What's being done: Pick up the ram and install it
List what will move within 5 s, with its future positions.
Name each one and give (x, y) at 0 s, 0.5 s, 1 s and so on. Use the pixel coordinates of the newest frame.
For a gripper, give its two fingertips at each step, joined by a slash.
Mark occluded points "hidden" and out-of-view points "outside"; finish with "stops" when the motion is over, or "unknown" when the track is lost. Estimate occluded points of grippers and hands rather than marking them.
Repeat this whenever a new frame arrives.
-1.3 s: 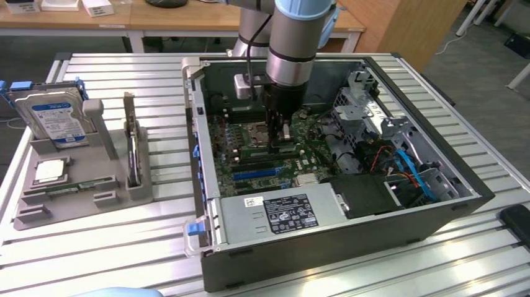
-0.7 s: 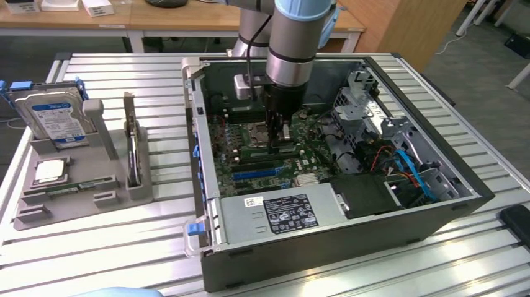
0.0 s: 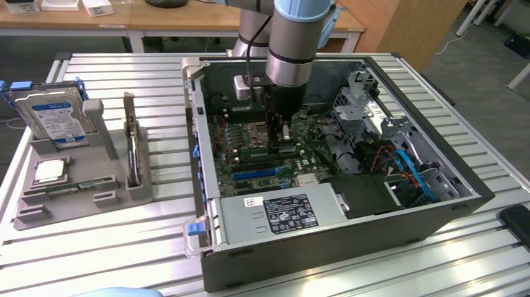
gripper: (272, 152)/(272, 153) (272, 152)/(272, 153) (271, 150)/(273, 155) (271, 148)/(273, 156) (271, 147)/(273, 155) (272, 144)/(274, 152) (272, 142)/(275, 149) (273, 140)/(275, 148) (273, 136)/(275, 144) (275, 131)/(277, 139) (275, 127)/(277, 135)

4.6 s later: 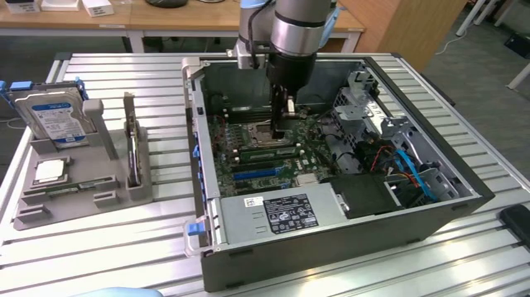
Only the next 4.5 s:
gripper: (275, 130)/(277, 138) (275, 127)/(277, 135) (276, 126)/(278, 133) (277, 123)/(279, 130) (277, 121)/(279, 128) stops

